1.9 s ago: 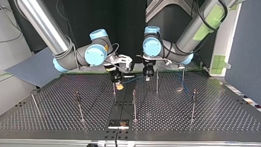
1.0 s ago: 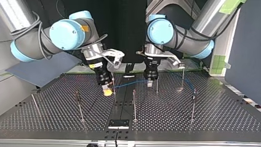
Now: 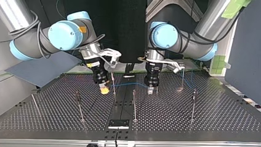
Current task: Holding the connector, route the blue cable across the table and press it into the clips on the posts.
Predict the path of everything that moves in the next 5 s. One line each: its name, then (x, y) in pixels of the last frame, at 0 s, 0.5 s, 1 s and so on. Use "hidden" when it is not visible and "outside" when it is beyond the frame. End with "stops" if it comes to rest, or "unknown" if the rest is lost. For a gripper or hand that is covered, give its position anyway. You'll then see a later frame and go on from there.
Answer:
blue cable with connector: (166, 77) (165, 79) (163, 81) (161, 84) (161, 84) (160, 83) (159, 82) (157, 80) stops
robot's left gripper: (150, 93) (150, 101) (149, 104) (149, 106) (149, 106) (151, 104) (150, 97) (148, 86) (139, 82) (123, 80) (122, 86)
robot's right gripper: (106, 87) (107, 90) (102, 94) (99, 96) (98, 97) (98, 97) (98, 97) (96, 98) (91, 99) stops

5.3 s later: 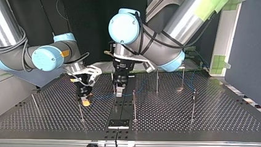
robot's left gripper: (119, 92) (116, 93) (114, 98) (113, 103) (116, 106) (118, 107) (118, 106) (122, 102) (124, 98) (122, 87) (124, 76)
robot's right gripper: (89, 100) (88, 100) (88, 100) (88, 100) (88, 100) (88, 100) (89, 99) (90, 98) (94, 92) (95, 85) (96, 75)

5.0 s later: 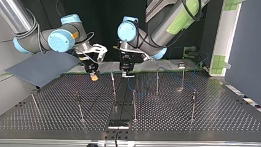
blue cable with connector: (157, 76) (157, 75) (156, 75) (155, 77) (154, 77) (154, 78) (153, 79) (152, 80) stops
robot's left gripper: (124, 76) (128, 65) (127, 62) (124, 68) (122, 71) (123, 74) (124, 80) (125, 84) (125, 84) (124, 80) (122, 76)
robot's right gripper: (96, 75) (98, 69) (100, 66) (97, 69) (96, 67) (94, 71) (92, 73) (88, 77) (87, 79) stops

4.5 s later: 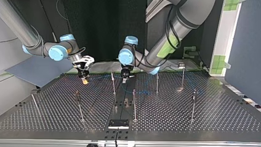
robot's left gripper: (124, 80) (122, 76) (114, 68) (102, 64) (102, 66) (100, 71) (102, 73) (101, 79) (101, 78) (100, 78) (96, 77)
robot's right gripper: (87, 80) (86, 79) (83, 77) (81, 78) (81, 78) (81, 78) (81, 78) (81, 78) (81, 78) (82, 78) (74, 84)

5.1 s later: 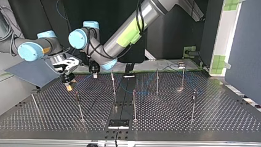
blue cable with connector: (147, 80) (143, 82) (142, 83) (141, 84) stops
robot's left gripper: (95, 77) (94, 80) (94, 93) (91, 94) (93, 95) (97, 101) (97, 100) (94, 97) (90, 89) (84, 83) (91, 83)
robot's right gripper: (72, 86) (63, 91) (63, 91) (60, 95) (58, 97) (56, 98) stops

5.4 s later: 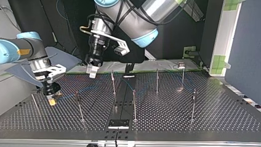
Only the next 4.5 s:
robot's left gripper: (91, 75) (101, 67) (108, 62) (119, 55) (126, 45) (142, 44) stops

